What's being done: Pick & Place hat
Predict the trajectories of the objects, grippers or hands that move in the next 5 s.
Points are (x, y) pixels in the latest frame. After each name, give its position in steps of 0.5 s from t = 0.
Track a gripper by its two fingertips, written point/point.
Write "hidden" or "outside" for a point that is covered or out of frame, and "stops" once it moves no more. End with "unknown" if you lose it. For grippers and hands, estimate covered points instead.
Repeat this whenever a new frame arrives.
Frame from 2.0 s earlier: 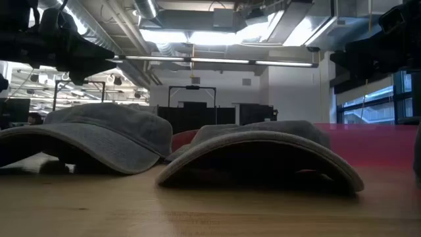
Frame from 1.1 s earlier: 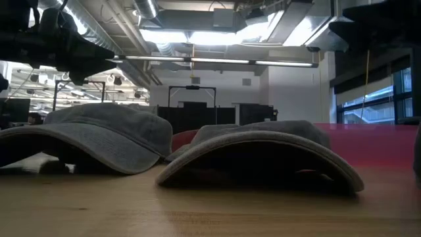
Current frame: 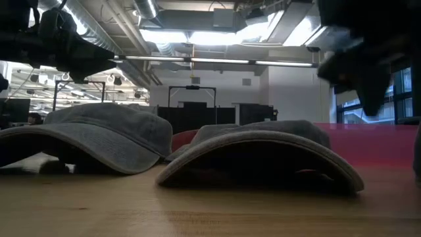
gray baseball cap: (420, 155) (419, 154) (415, 123) (371, 81) (315, 65) (335, 63) (344, 79) (340, 97) (339, 113) (343, 126) (345, 132)
robot's right gripper: outside/(373, 119) outside outside (396, 46)/(396, 47) (312, 3)/(312, 3) (336, 21)/(336, 21) (339, 50)/(339, 50) (327, 62)/(327, 62) (331, 87)/(331, 87) (336, 103)/(337, 103) (341, 114)/(345, 111)

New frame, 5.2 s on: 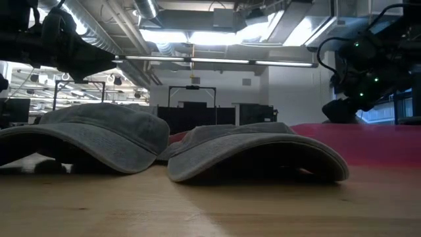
robot's left gripper: (116, 66)/(115, 60) (116, 66)/(115, 59) (117, 62)/(116, 55) (117, 63)/(116, 54) (117, 63)/(115, 55) (117, 63)/(115, 55) (116, 66)/(115, 58) (128, 77)/(129, 71) (169, 89)/(173, 88) (148, 113)/(152, 117) (121, 127)/(129, 130)
robot's right gripper: (338, 116)/(348, 110) (326, 107)/(336, 102) (286, 83)/(289, 85) (278, 87)/(277, 88) (270, 97)/(269, 98) (266, 86)/(263, 88) (264, 82)/(261, 85) (259, 73)/(257, 77) (259, 74)/(257, 77) (263, 81)/(260, 84) (263, 81)/(260, 83)

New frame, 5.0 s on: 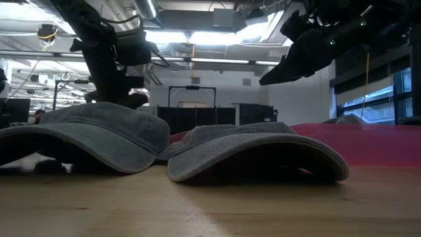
red baseball cap: (173, 143) (173, 143) (175, 130) (179, 109) (215, 81) (230, 66) (232, 64) (233, 63) (235, 61) (249, 63) (272, 68)
robot's left gripper: (121, 127)/(129, 130) (117, 140)/(123, 142) (125, 121)/(125, 121) (151, 82)/(151, 82) (196, 47)/(195, 47) (209, 34)/(208, 35) (209, 33)/(208, 34) (208, 34)/(207, 35) (209, 33)/(207, 35) (211, 31)/(207, 37) outside/(202, 2)
robot's right gripper: (263, 81)/(260, 83) (263, 81)/(260, 84) (262, 79)/(260, 83) (259, 54)/(258, 60) (251, 21)/(249, 31) (243, 30)/(239, 44) (239, 19)/(233, 36) (233, 28)/(228, 40) (231, 36)/(231, 38) (233, 33)/(233, 35) (240, 40)/(239, 41)

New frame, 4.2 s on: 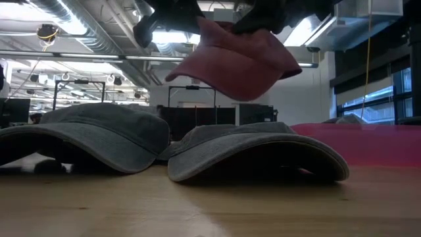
red baseball cap: (236, 60) (258, 65) (281, 70) (309, 76) (360, 86) (368, 109) (378, 120) (380, 120) (388, 120) stops
robot's left gripper: (209, 32)/(207, 35) (215, 29)/(209, 38) outside (180, 27)/(182, 24) (182, 36)/(185, 33) (186, 48)/(188, 46) (191, 61)/(193, 60) (192, 60)/(194, 58) (192, 60)/(194, 59) (191, 61)/(194, 59) (190, 66)/(192, 65)
robot's right gripper: (232, 33)/(232, 35) (232, 37)/(232, 39) (251, 36)/(250, 38) (293, 35)/(293, 37) (328, 50)/(329, 51) (344, 84)/(346, 85) (376, 103)/(378, 103) (383, 107)/(386, 107) (397, 101)/(400, 99) (395, 106)/(401, 101) (330, 81)/(342, 80)

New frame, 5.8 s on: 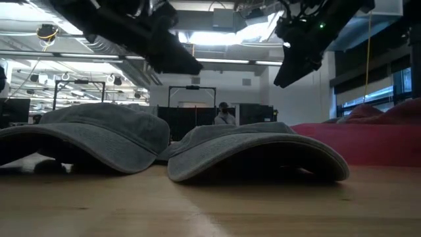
red baseball cap: hidden hidden hidden hidden hidden (235, 96) (237, 95) (239, 87) (258, 71) (312, 71) (327, 80)
robot's left gripper: (198, 73)/(202, 70) (212, 121)/(217, 123) (211, 136)/(214, 138) (213, 125)/(213, 125) (216, 72)/(216, 72) (221, 57)/(221, 58) (221, 57)/(221, 57) (223, 51)/(221, 57) (193, 23)/(190, 31) (183, 57)/(183, 59) (191, 75)/(190, 77)
robot's right gripper: (276, 85)/(281, 87) (277, 87)/(282, 89) (278, 87)/(283, 89) (275, 81)/(279, 84) (262, 41)/(259, 52) (251, 50)/(243, 64) (245, 69)/(241, 75) (245, 71)/(245, 72) (261, 34)/(261, 36) (301, 32)/(303, 33) (312, 45)/(314, 46)

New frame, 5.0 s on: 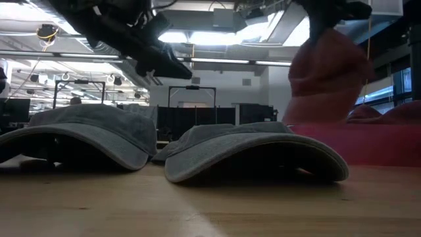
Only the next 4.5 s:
red baseball cap: (327, 80) (346, 87) (355, 96) (357, 98) (356, 97) (355, 97) (359, 97) (378, 99) (386, 108) (386, 109)
robot's left gripper: (191, 75)/(190, 77) (197, 93)/(196, 96) (201, 90)/(199, 92) (202, 88)/(200, 91) stops
robot's right gripper: (312, 45)/(314, 46) (335, 51)/(337, 51) (354, 71)/(357, 71) (359, 72)/(361, 72) (361, 71)/(363, 71) (359, 70)/(361, 70) (360, 71)/(362, 71) (368, 73)/(370, 72) (396, 93)/(399, 92) (386, 96)/(396, 91)

